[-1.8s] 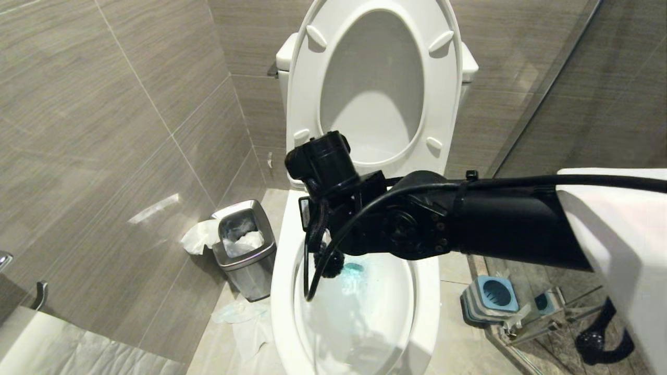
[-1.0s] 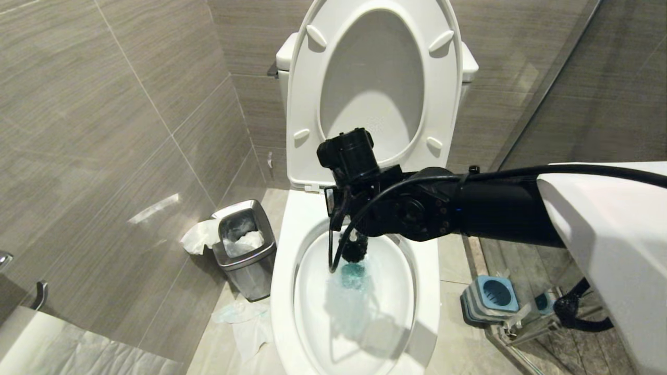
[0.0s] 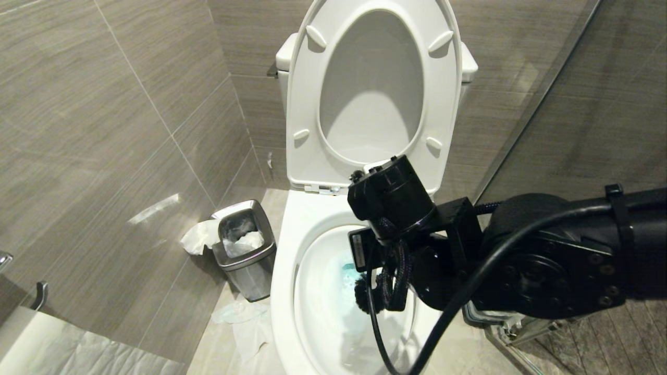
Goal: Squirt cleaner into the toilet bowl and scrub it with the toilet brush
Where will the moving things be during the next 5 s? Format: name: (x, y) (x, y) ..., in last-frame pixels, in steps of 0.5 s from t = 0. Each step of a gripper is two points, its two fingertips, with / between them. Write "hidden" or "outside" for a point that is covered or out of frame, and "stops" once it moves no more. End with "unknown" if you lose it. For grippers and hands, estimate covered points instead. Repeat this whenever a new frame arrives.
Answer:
toilet brush with white handle and black bristles: (370, 283) (345, 297) (319, 282) (332, 265) (344, 248) (361, 245) (376, 268) (361, 301) (330, 300) (315, 267) (347, 250)
robot's right gripper: (372, 230)/(381, 228) (345, 239)/(354, 237) (318, 229)/(326, 227) (320, 210)/(328, 208) (338, 198)/(345, 197) (355, 194)/(362, 192) (375, 215)/(383, 213) (359, 248)/(368, 245) (323, 246)/(332, 243) (310, 217)/(318, 214) (341, 197)/(348, 195)

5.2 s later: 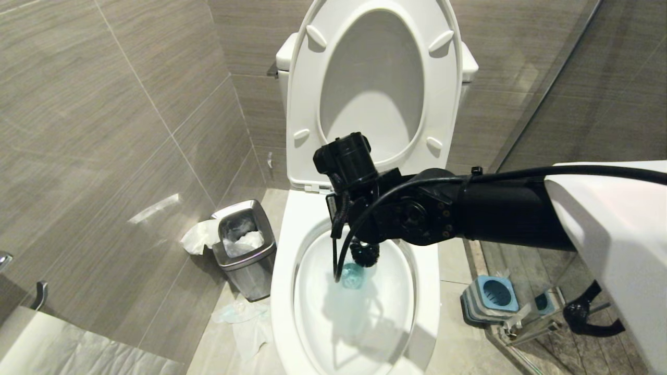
toilet brush with white handle and black bristles: (360, 243) (379, 266) (357, 299) (328, 292) (337, 251) (350, 262) (345, 266) (347, 253) (367, 248) (375, 241) (383, 237)
robot's right gripper: (353, 195)/(361, 193) (378, 216)/(386, 214) (357, 247)/(365, 244) (333, 239)/(342, 237) (345, 200)/(353, 199) (344, 215)/(351, 213) (344, 230)/(350, 229) (346, 199)/(355, 198) (375, 185)/(384, 183) (394, 186)/(402, 186) (402, 190)/(410, 189)

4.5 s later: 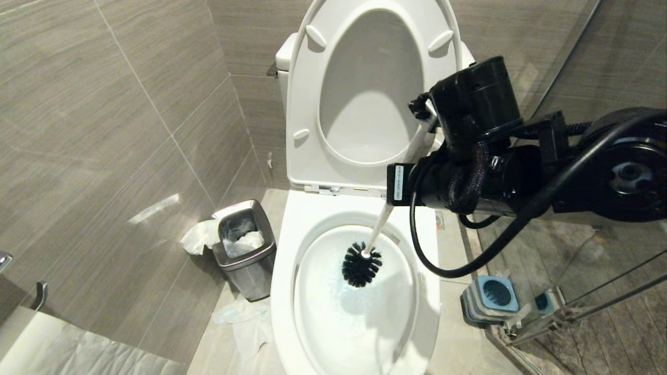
toilet brush with white handle and black bristles: (374, 242) (382, 237) (391, 233) (409, 230) (470, 236) (527, 242) (529, 252) (530, 262) (531, 268) (524, 264) (520, 273)
robot's right gripper: (392, 184)/(401, 184) (403, 193)/(411, 193) (408, 187)/(416, 186) (425, 169)/(434, 168) (509, 178)/(519, 177) (574, 188)/(585, 190) (580, 200)/(590, 202) (582, 220)/(591, 223) (567, 234)/(575, 237) (557, 239)/(564, 242) (553, 243)/(560, 245)

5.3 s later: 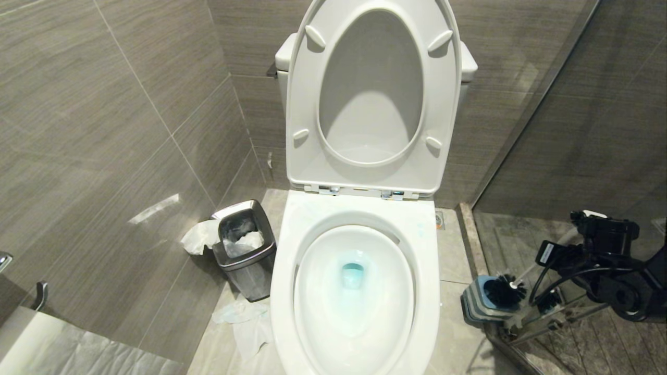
robot's right gripper: (549, 249)/(556, 252) (543, 252)/(550, 255) (540, 260)/(546, 262) (534, 259)/(551, 264) (526, 250)/(560, 261) (533, 245)/(576, 258) (544, 226)/(591, 240) (564, 212)/(603, 222) (596, 203)/(597, 204) (624, 200)/(626, 200) outside

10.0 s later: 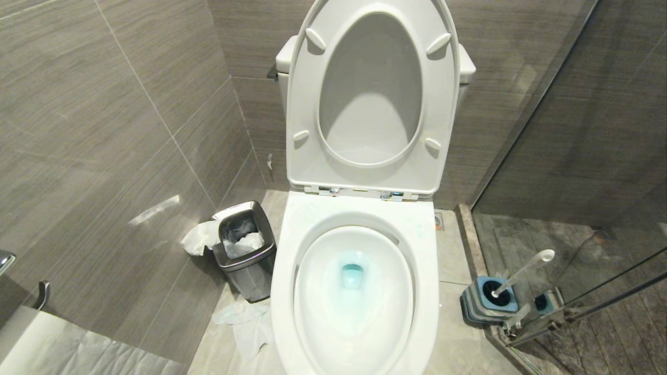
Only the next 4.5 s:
toilet brush with white handle and black bristles: (515, 279) (515, 279) (515, 279) (514, 278) (514, 278) (512, 277) (512, 276) (511, 275) (584, 320) (603, 331)

